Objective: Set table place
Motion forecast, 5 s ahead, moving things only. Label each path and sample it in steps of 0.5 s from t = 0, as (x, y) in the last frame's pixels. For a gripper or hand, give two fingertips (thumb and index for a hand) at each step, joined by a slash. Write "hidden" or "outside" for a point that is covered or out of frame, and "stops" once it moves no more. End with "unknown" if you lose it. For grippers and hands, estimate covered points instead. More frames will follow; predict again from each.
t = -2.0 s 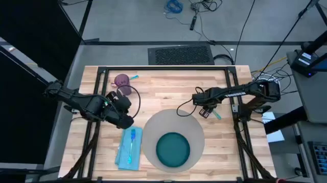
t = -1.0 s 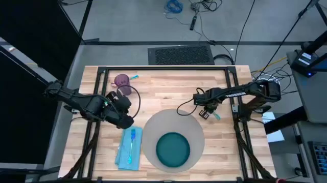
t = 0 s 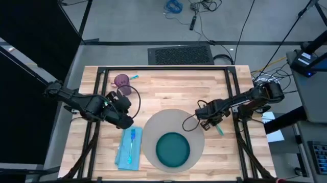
iridescent table knife: (213, 119) (213, 128) stops
left gripper: (124, 105)/(124, 105) (124, 105)/(124, 105) (125, 105)/(125, 105) (125, 105)/(125, 105) (127, 104)/(127, 104) (130, 103)/(130, 103) (133, 100)/(133, 100) (134, 97)/(135, 99) (130, 97)/(131, 98) stops
right gripper: (212, 119)/(214, 118) (211, 127)/(214, 126) (210, 127)/(216, 124) (212, 125)/(220, 122) (214, 128)/(222, 125) (214, 129)/(222, 127) (212, 130)/(220, 127) (210, 130)/(219, 127) stops

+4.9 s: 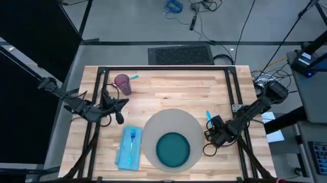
iridescent table knife: (213, 128) (213, 129) (209, 132) (207, 135) (206, 137) (205, 138) stops
left gripper: (129, 99)/(129, 100) (129, 99)/(130, 100) (129, 99)/(130, 100) (130, 101)/(130, 102) (130, 102)/(130, 103) (130, 103)/(130, 104) (130, 103)/(130, 104) (130, 103)/(130, 104) (119, 86)/(120, 87) (100, 61)/(103, 64) (100, 42)/(107, 46)
right gripper: (210, 131)/(218, 129) (211, 130)/(215, 129) (209, 134)/(211, 133) (206, 136)/(208, 135) (205, 138)/(207, 137) (204, 139)/(206, 139) (205, 141)/(207, 140) (204, 140)/(208, 139) (203, 132)/(211, 131) (205, 125)/(214, 122) (203, 119)/(212, 115)

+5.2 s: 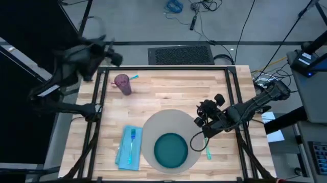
iridescent spoon: (124, 81) (124, 81) (124, 81) (124, 81) (124, 81) (124, 81) (125, 82) (130, 85) (141, 90) (153, 95) (155, 95)
left gripper: (105, 35)/(113, 40) (112, 41)/(121, 47) (120, 54)/(126, 62) (125, 66)/(129, 74) (126, 72)/(129, 80) (127, 77)/(129, 82) (127, 80)/(128, 81) (132, 83)/(133, 84) (143, 88)/(144, 90) (154, 94)/(154, 95) (156, 93)/(156, 94)
right gripper: (201, 116)/(211, 112) (202, 104)/(211, 99) (203, 97)/(212, 92) (203, 98)/(213, 92) (204, 98)/(213, 92) (204, 98)/(213, 92) (204, 98)/(213, 92) (204, 98)/(213, 92) (204, 98)/(213, 92) (204, 98)/(213, 93) (196, 102)/(204, 96)

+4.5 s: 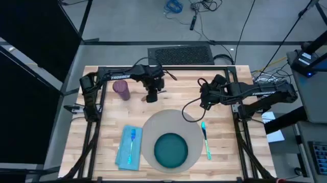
iridescent spoon: (153, 95) (155, 95) (158, 95) (160, 95) (165, 97) (169, 99) (173, 101) (174, 102) (175, 103) (176, 103) (184, 104)
left gripper: (154, 94)/(154, 95) (156, 93)/(156, 94) (158, 92)/(158, 93) (159, 91)/(159, 93) (164, 93)/(164, 95) (169, 95)/(169, 97) (173, 97)/(173, 99) (175, 97)/(175, 99) (176, 97)/(176, 99) (175, 96)/(176, 99) (168, 93)/(168, 101)
right gripper: (204, 98)/(213, 93) (196, 102)/(204, 96) (189, 107)/(194, 100) (181, 111)/(185, 103) (178, 109)/(181, 101) (176, 107)/(177, 98) (174, 106)/(174, 97) (174, 105)/(174, 99) (174, 104)/(174, 101) (174, 103)/(174, 102) (182, 105)/(183, 103)

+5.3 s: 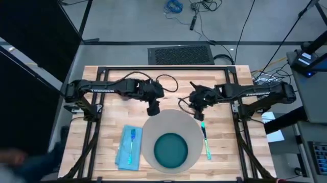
iridescent spoon: (196, 105) hidden hidden (200, 129) (195, 125) (192, 122) (190, 121) (190, 120) (189, 119) (186, 120) (182, 111)
left gripper: (161, 94)/(160, 103) (159, 99)/(158, 109) (171, 108)/(169, 118) (182, 117)/(181, 127) (182, 115)/(181, 124) (182, 116)/(181, 126) (182, 114)/(182, 123) (182, 115)/(182, 120) (182, 116)/(182, 118) (180, 117)/(180, 118) (177, 108)/(177, 109)
right gripper: (195, 106)/(195, 105) (214, 125)/(214, 123) (209, 128)/(209, 126) (205, 131)/(205, 129) (199, 127)/(200, 126) (197, 124)/(197, 123) (195, 123)/(196, 121) (195, 123)/(195, 121) (194, 123)/(195, 121) (189, 120)/(191, 115) (196, 115)/(198, 106)
human hand: outside (55, 53)/(60, 50) (88, 40)/(88, 40) (121, 27)/(115, 29) outside outside outside outside outside outside outside

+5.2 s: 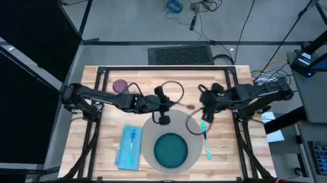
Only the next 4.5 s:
iridescent spoon: (180, 105) (182, 88) (185, 81) (183, 87) (182, 87) (184, 87) (185, 85) (188, 84) stops
left gripper: (176, 103)/(176, 104) (174, 87)/(174, 88) (168, 81)/(168, 83) (162, 87)/(162, 88) (162, 87)/(162, 88) (166, 87)/(166, 88) (167, 86)/(167, 88) (170, 86)/(170, 88) (172, 86)/(172, 87) (174, 87)/(175, 90)
right gripper: (203, 112)/(204, 102) (208, 114)/(213, 105) (200, 111)/(205, 104) (190, 102)/(195, 95) (183, 96)/(185, 88) (179, 91)/(183, 82) (181, 87)/(184, 78) (183, 84)/(187, 76) (184, 82)/(186, 77) (183, 84)/(184, 82)

